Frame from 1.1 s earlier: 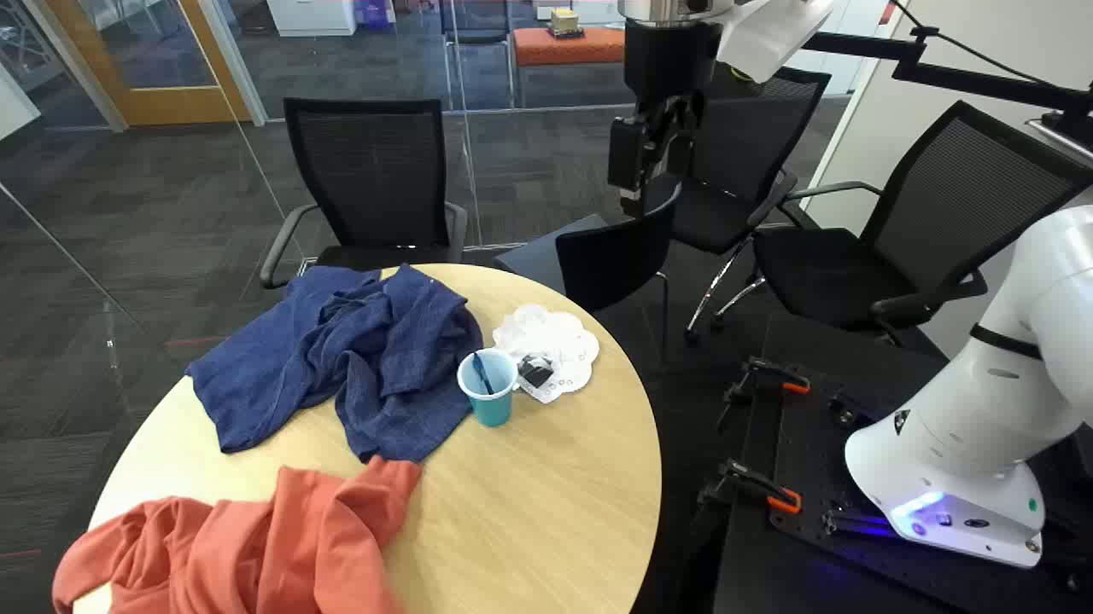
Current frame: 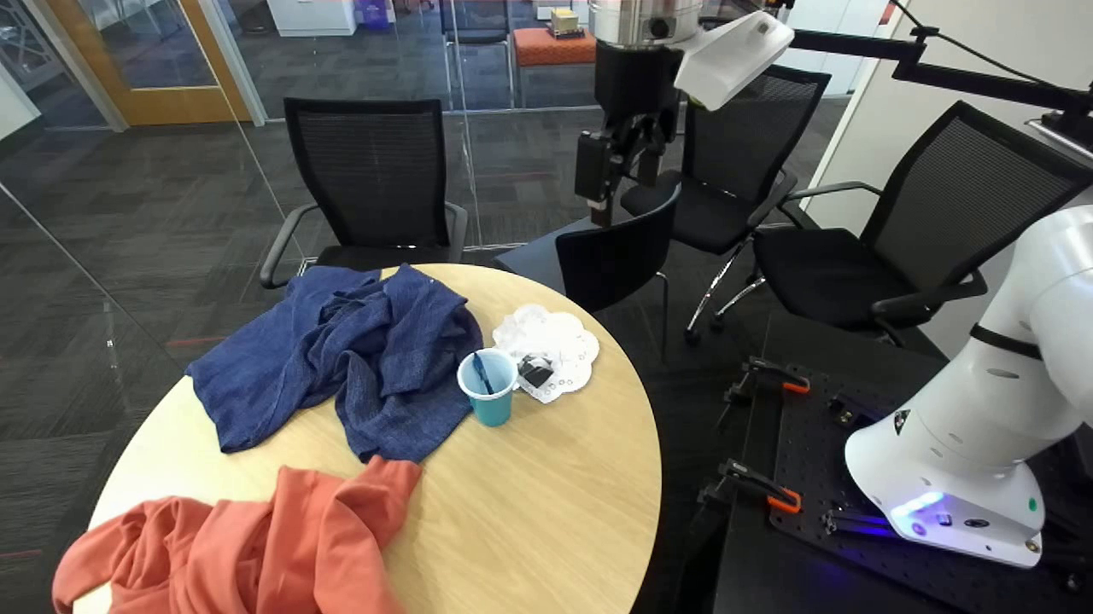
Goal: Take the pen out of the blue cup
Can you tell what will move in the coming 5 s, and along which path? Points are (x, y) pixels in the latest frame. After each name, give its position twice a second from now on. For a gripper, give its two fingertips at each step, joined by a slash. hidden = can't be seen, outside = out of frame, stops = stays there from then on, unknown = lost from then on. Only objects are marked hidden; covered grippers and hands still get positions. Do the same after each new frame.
gripper: (638, 186)/(597, 222) (571, 242)/(519, 272) (544, 295)/(490, 324) (541, 298)/(488, 326) (544, 315)/(494, 343) (528, 344)/(482, 372) (514, 347)/(469, 375) (500, 359)/(476, 374) (497, 361)/(475, 374) (493, 365)/(476, 374) (493, 369)/(475, 379)

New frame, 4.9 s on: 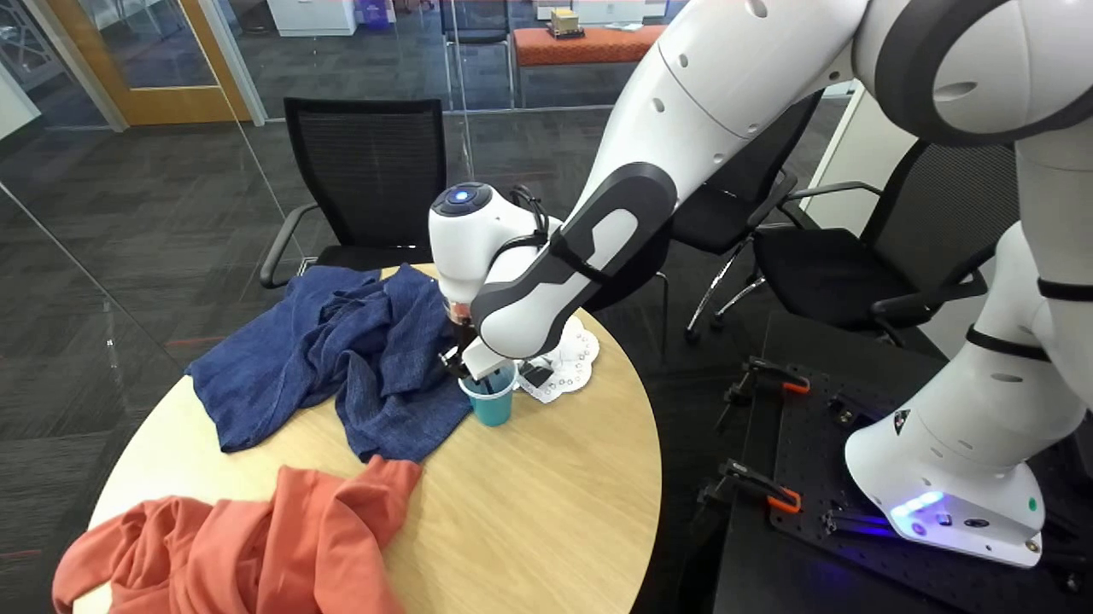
dark blue pen: (487, 382) (487, 382) (482, 370) (476, 357) (471, 345) (500, 388) (520, 424) (534, 447) (541, 462) hidden hidden
gripper: (493, 369)/(475, 379) (488, 372)/(480, 377) (481, 373)/(476, 377) (473, 340)/(467, 343) (467, 325)/(462, 329) (491, 367)/(486, 372) (509, 410)/(507, 416) (524, 432)/(523, 439) (527, 453)/(527, 460) (523, 470)/(526, 488) (499, 447)/(512, 498)

